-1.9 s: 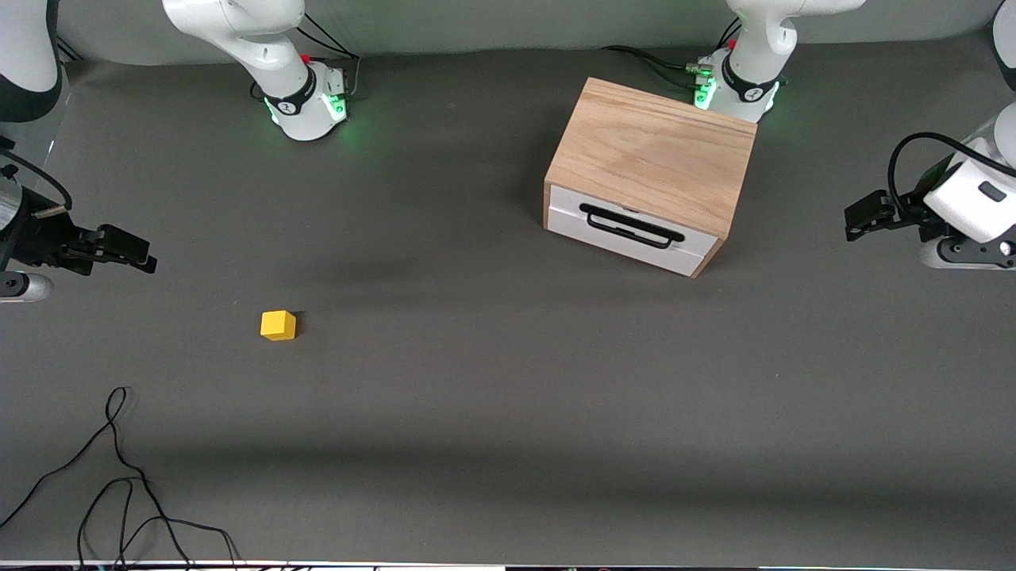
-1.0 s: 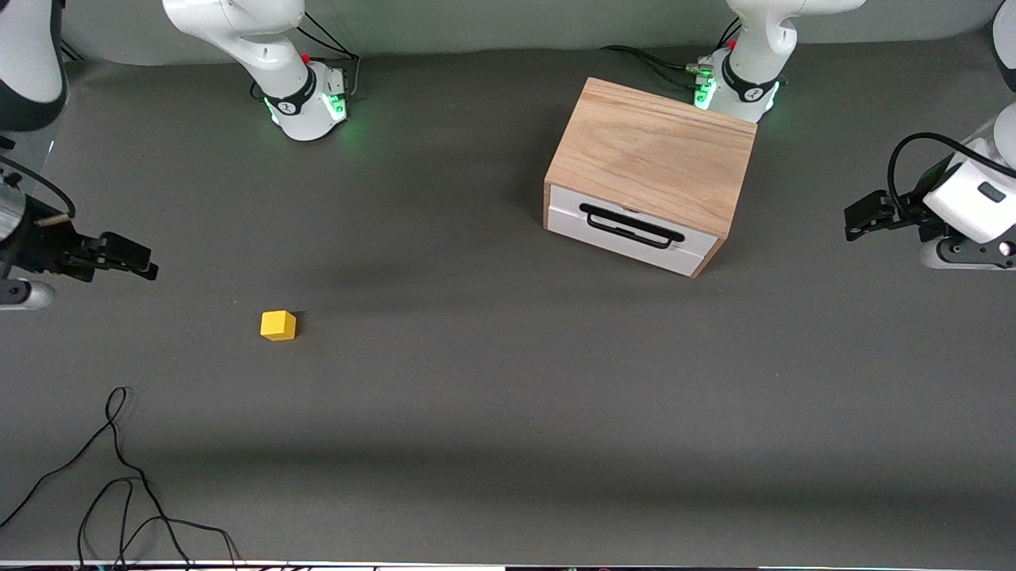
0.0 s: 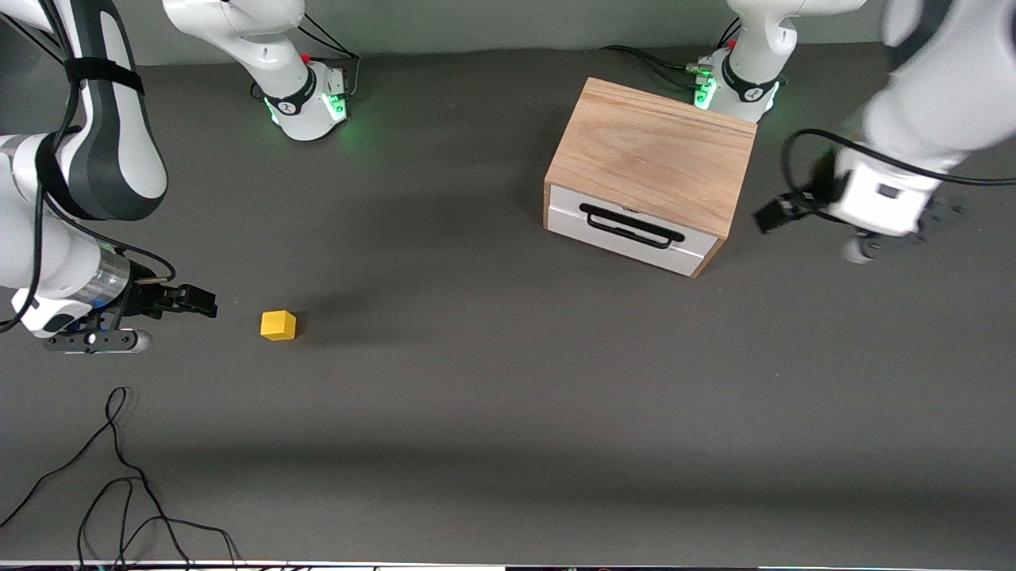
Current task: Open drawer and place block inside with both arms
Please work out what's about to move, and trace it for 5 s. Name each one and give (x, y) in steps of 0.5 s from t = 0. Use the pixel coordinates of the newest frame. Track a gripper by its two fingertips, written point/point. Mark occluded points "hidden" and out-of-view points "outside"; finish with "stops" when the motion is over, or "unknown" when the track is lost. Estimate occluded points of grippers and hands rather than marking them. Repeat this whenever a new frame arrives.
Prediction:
white-fronted wooden drawer: (637, 200) (637, 200) (637, 200) (637, 200) (637, 200) (637, 200) (636, 201) (634, 207) (630, 223) (625, 236) (618, 259)
robot's left gripper: (759, 227)/(814, 201) (658, 224)/(690, 176) (623, 246)/(644, 196) (613, 272)/(633, 226) (614, 271)/(633, 228) (614, 274)/(633, 232) (614, 276)/(633, 236) (609, 288)/(628, 247) (602, 316)/(621, 275) (596, 331)/(615, 290) (591, 359)/(608, 317)
robot's right gripper: (163, 313)/(213, 313) (178, 314)/(227, 313) (201, 323)/(248, 321) (215, 329)/(260, 327) (229, 329)/(272, 328) (245, 337)/(286, 335) (254, 333)/(294, 331) (256, 330)/(296, 328) (258, 331)/(297, 329) (261, 330)/(299, 329) (267, 331)/(296, 329)

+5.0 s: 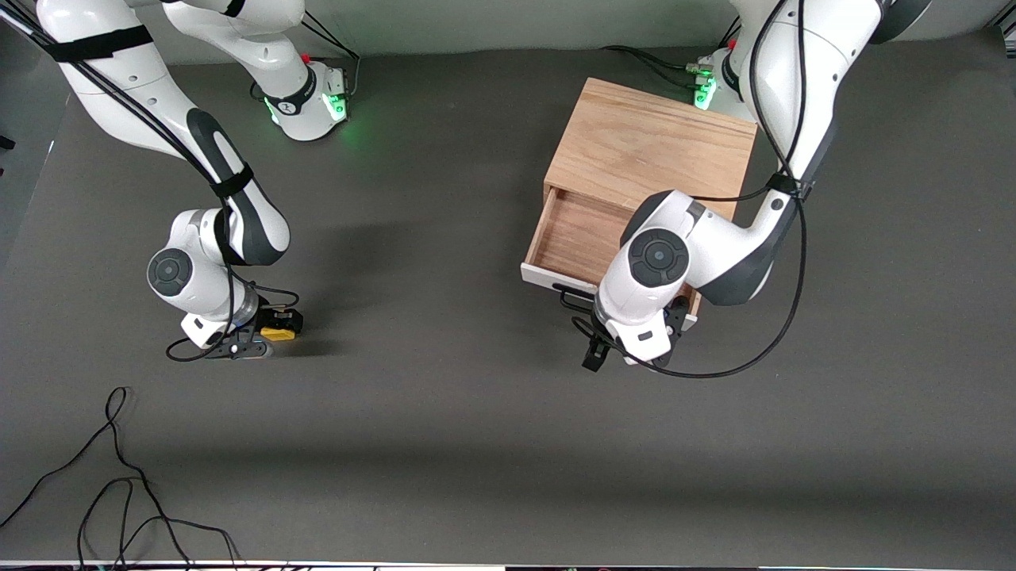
yellow block: (278, 325) (278, 325) (278, 325) (282, 317) (286, 307) (363, 286) (505, 258) (570, 247) (578, 246) stops
robot's left gripper: (591, 358)/(608, 316) (593, 381)/(609, 338) (693, 377)/(717, 328) (791, 299)/(839, 264) (825, 240)/(885, 224) (832, 216)/(897, 216) (851, 224)/(916, 223) stops
robot's right gripper: (267, 331)/(296, 329) (271, 331)/(294, 330) (271, 331)/(294, 330) (260, 329)/(286, 327) (261, 314)/(291, 314) (337, 289)/(368, 294) (508, 257)/(539, 262) (560, 250)/(590, 253) (566, 247)/(592, 249) (569, 245)/(595, 248) (565, 243)/(604, 249)

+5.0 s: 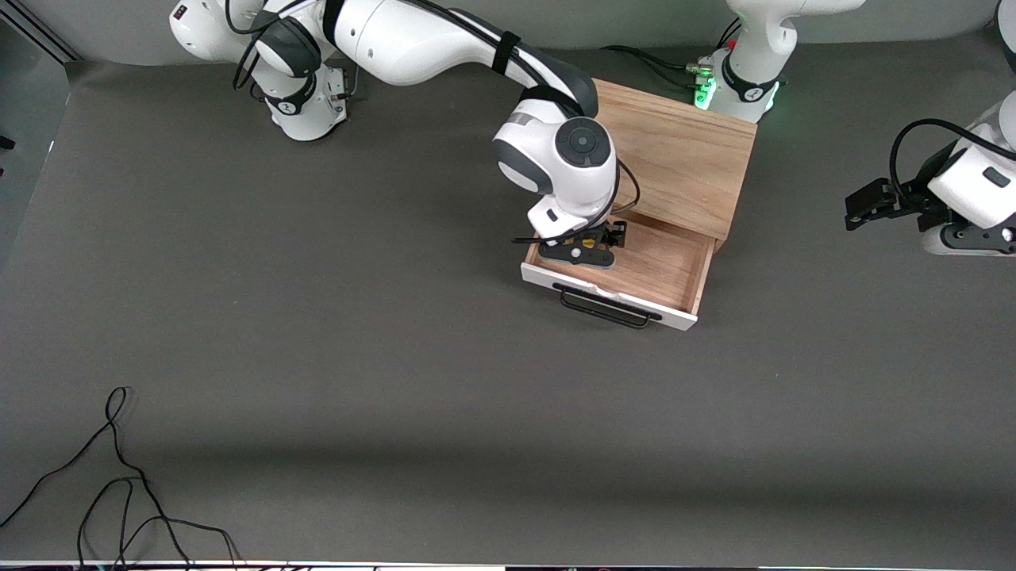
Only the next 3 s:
robot's right gripper: (565, 244)/(603, 249) (563, 243)/(610, 250) (470, 261)/(522, 277) (280, 283)/(336, 293) (144, 277)/(199, 285) (144, 278)/(200, 280) (132, 263)/(188, 265)

